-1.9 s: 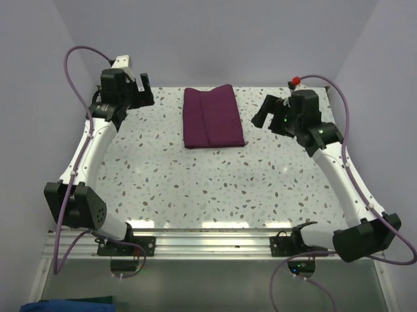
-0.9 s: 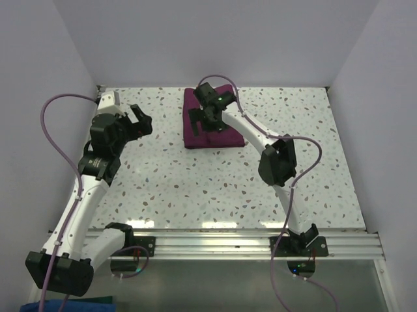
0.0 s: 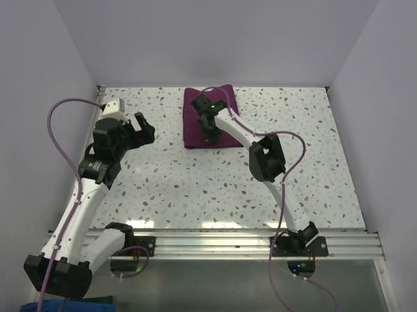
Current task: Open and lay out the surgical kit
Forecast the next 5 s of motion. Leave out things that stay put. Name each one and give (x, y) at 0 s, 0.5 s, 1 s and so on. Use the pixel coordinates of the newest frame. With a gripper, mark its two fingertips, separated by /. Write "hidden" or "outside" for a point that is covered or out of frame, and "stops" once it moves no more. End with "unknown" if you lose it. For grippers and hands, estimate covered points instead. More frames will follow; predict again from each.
purple cloth wrap: (212, 118) (212, 118) (230, 123) (231, 123) (232, 124) (225, 123) (212, 121) stops
robot's left gripper: (131, 133)/(153, 128) (135, 132)/(157, 127) (159, 130)/(180, 128) (203, 125)/(224, 128) (202, 141)/(215, 144) (199, 128)/(199, 128) (130, 129)/(148, 119) (136, 149)/(154, 140) (138, 156)/(155, 147) stops
robot's right gripper: (212, 142)/(212, 142) (229, 120)/(229, 120) (268, 143)/(277, 144) (279, 132)/(299, 137) (282, 136)/(303, 140) (281, 136)/(301, 140) (263, 112)/(282, 116) (270, 115)/(285, 119) (274, 106)/(285, 111) (273, 107)/(282, 112) (275, 109)/(281, 112)

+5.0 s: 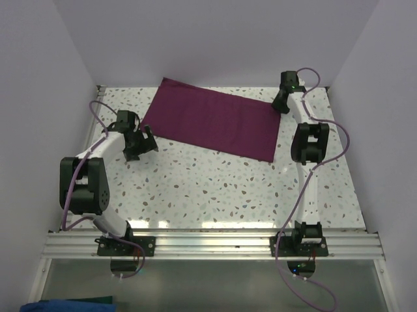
purple cloth wrap: (212, 121) (212, 121) (212, 121) (212, 121) (212, 121) (212, 121) (212, 121) (212, 121) (212, 121) (210, 122) (209, 129)
robot's left gripper: (140, 158)/(157, 150) (140, 157)/(158, 149) (140, 157)/(157, 150) (142, 156)/(159, 149) (141, 155)/(159, 149) (141, 156)/(158, 149) (141, 156)/(158, 149) (142, 158)/(159, 151) (140, 141)/(158, 134) (136, 117)/(154, 110) (132, 103)/(151, 94)
robot's right gripper: (275, 109)/(281, 112) (276, 113)/(278, 114) (277, 114)/(279, 115) (280, 111)/(283, 112) (281, 115)/(281, 116) (276, 108)/(286, 111) (276, 114)/(282, 117) (279, 115)/(279, 115) (276, 114)/(276, 114) (244, 116)/(244, 116) (234, 179)/(234, 179)

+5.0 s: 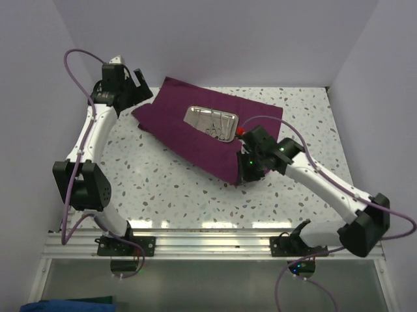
purple cloth wrap: (208, 129) (200, 155) (199, 157) (199, 157) (200, 157) (200, 156) (204, 153) stops
robot's left gripper: (132, 102)/(151, 94) (133, 105)/(152, 95) (135, 115)/(154, 108) (132, 124)/(149, 118) (131, 132)/(148, 125) (131, 134)/(148, 128) (131, 118)/(148, 112) (159, 110)/(179, 106) (178, 106)/(194, 103) (200, 107)/(208, 107) (195, 109)/(203, 109)
robot's right gripper: (237, 182)/(237, 182) (251, 224)/(272, 220) (238, 168)/(262, 169) (264, 126)/(281, 134) (270, 129)/(281, 134) (276, 127)/(276, 127) (265, 110)/(280, 120) (272, 125)/(290, 136) (274, 139)/(293, 149) (280, 150)/(301, 161) (283, 159)/(304, 169)

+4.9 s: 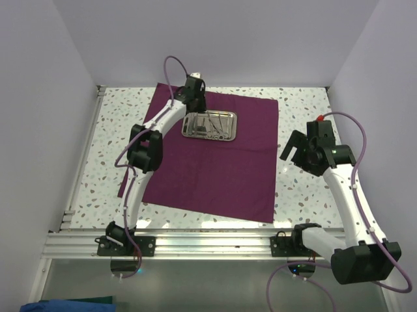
steel tweezers: (196, 124) (196, 124) (196, 124) (195, 124) (193, 122) (183, 127) (176, 165) (175, 171) stops
robot's left gripper: (195, 109)/(203, 108) (194, 114)/(202, 114) (195, 114)/(198, 114) (195, 114)/(195, 114) (194, 109)/(194, 109) (186, 108)/(186, 108) (178, 154)/(178, 154) (178, 126)/(193, 127) (188, 111)/(198, 111) (189, 115)/(197, 114) (192, 112)/(192, 112)
robot's right gripper: (283, 158)/(304, 168) (284, 161)/(306, 171) (283, 164)/(304, 173) (282, 164)/(304, 173) (281, 162)/(302, 171) (279, 162)/(300, 171) (277, 163)/(298, 172) (279, 164)/(300, 173) (284, 167)/(306, 177) stops

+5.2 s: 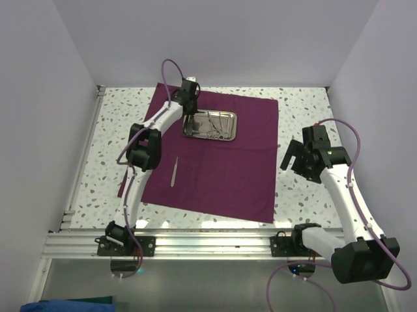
steel tweezers: (190, 123) (189, 121) (187, 119) (180, 135) (171, 164) (171, 172) stops
robot's left gripper: (192, 112)/(192, 112) (191, 112)/(191, 112) (189, 98)/(189, 98) (180, 117)/(180, 117) (173, 149)/(173, 149) (176, 134)/(184, 135) (192, 111)/(198, 112) (191, 114)/(197, 115) (190, 114)/(196, 114) (190, 113)/(193, 113) (190, 114)/(190, 115)

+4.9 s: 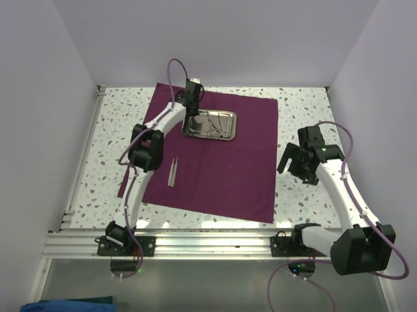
steel scalpel handle: (190, 124) (190, 124) (192, 127) (180, 135) (170, 166) (169, 171) (168, 176) stops
robot's left gripper: (189, 114)/(191, 114) (192, 115)/(192, 115) (198, 115)/(198, 115) (187, 118)/(187, 118) (170, 158)/(174, 159) (168, 132)/(188, 132) (163, 135)/(185, 134) (147, 132)/(170, 127) (146, 144)/(167, 142) (144, 154)/(165, 152) (141, 159)/(162, 157)
robot's right gripper: (281, 172)/(302, 181) (280, 171)/(302, 180) (279, 170)/(301, 179) (278, 169)/(299, 178) (275, 168)/(296, 177) (260, 142)/(281, 148) (227, 114)/(246, 117) (222, 113)/(241, 115) (221, 113)/(240, 114) (214, 119)/(231, 118) (218, 120)/(230, 120)

